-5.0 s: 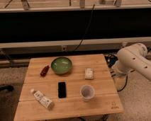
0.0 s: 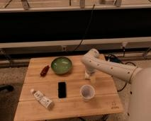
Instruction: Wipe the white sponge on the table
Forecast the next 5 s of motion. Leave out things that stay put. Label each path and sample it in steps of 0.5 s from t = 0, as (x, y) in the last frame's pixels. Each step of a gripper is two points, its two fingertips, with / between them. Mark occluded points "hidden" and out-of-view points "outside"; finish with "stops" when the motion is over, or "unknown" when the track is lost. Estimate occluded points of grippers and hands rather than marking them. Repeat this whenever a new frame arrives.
robot's right gripper: (92, 83)/(86, 72) (87, 79)/(85, 76) (81, 79)/(81, 78) (78, 80)/(78, 79) (78, 81)/(77, 80) (83, 82)/(78, 75) (92, 81)/(84, 69) (92, 80)/(83, 69) (93, 80)/(84, 70) (92, 80)/(85, 73) (88, 79)/(87, 77)

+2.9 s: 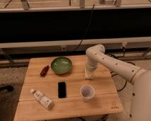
robot's right gripper: (91, 81)/(83, 70) (92, 80)/(83, 69) (93, 80)/(83, 70) (93, 80)/(85, 72) (89, 79)/(87, 76) (87, 79)/(87, 79) (83, 79)/(83, 79) (84, 79)/(83, 78) (86, 78)/(85, 78) (86, 77)/(85, 77) (87, 76)/(87, 75)

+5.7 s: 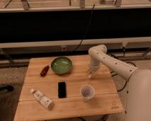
white sponge: (90, 74) (89, 77) (87, 80) (82, 77) (80, 73) (86, 69) (92, 72) (92, 76) (90, 79) (86, 77) (85, 73)
robot's right gripper: (90, 76)/(89, 76) (92, 82)/(91, 81) (88, 84)/(87, 83) (82, 80)/(81, 79) (80, 75)/(79, 75) (86, 72)/(85, 72) (93, 75)/(93, 74) (96, 81)/(95, 80) (91, 83)/(90, 82) (87, 79)/(86, 79) (85, 75)/(84, 75)

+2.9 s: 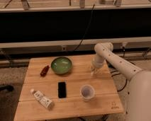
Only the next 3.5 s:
white sponge: (92, 71) (92, 75) (91, 80) (87, 77) (84, 73) (88, 73) (92, 74) (96, 74)
robot's right gripper: (92, 74)/(92, 73) (96, 80)/(95, 79) (92, 83)/(91, 82) (87, 80)/(87, 80) (85, 76)/(84, 75) (88, 72)/(87, 72) (94, 74)/(93, 73) (96, 78)/(95, 77)

